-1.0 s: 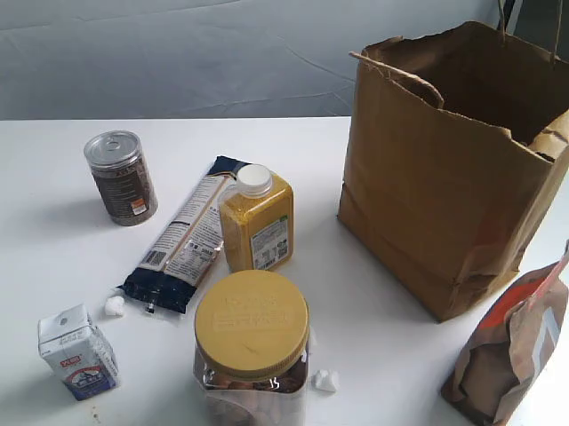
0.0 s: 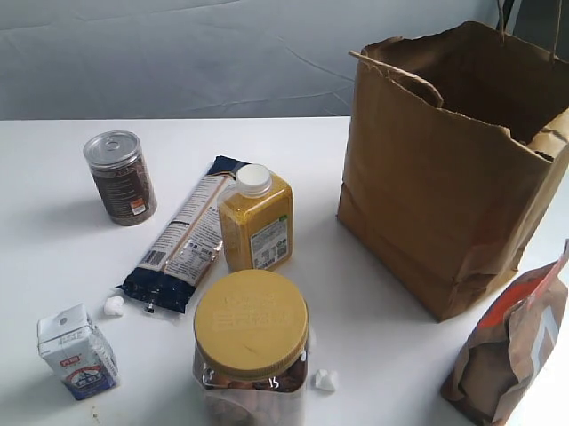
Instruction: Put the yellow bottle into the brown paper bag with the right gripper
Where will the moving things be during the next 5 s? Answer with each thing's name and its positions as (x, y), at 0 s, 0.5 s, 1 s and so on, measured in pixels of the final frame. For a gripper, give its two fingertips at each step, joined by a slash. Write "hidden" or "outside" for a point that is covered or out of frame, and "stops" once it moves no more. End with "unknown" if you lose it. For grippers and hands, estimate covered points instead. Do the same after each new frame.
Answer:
yellow bottle with white cap: (256, 220) (256, 220) (256, 220) (256, 220) (256, 220) (250, 211) (267, 175) (329, 121) (402, 90) (482, 74) (507, 76)
robot's right gripper: outside (294, 125)/(298, 126) (213, 162)/(283, 169) (205, 170)/(268, 193) (227, 172)/(280, 199) (234, 205)/(277, 225) (173, 120)/(232, 123) (242, 85)/(315, 75) outside outside (503, 41)/(565, 40)

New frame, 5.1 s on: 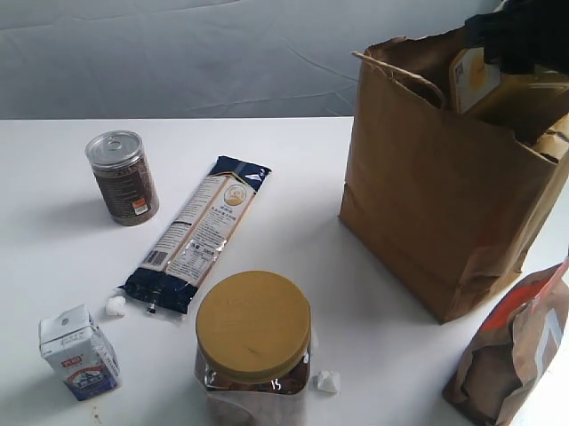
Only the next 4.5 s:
yellow bottle with white cap: (496, 83) (489, 158) hidden hidden hidden hidden hidden hidden hidden hidden
robot's right gripper: (496, 47)/(557, 46) (501, 1)/(563, 4) outside outside outside outside stops

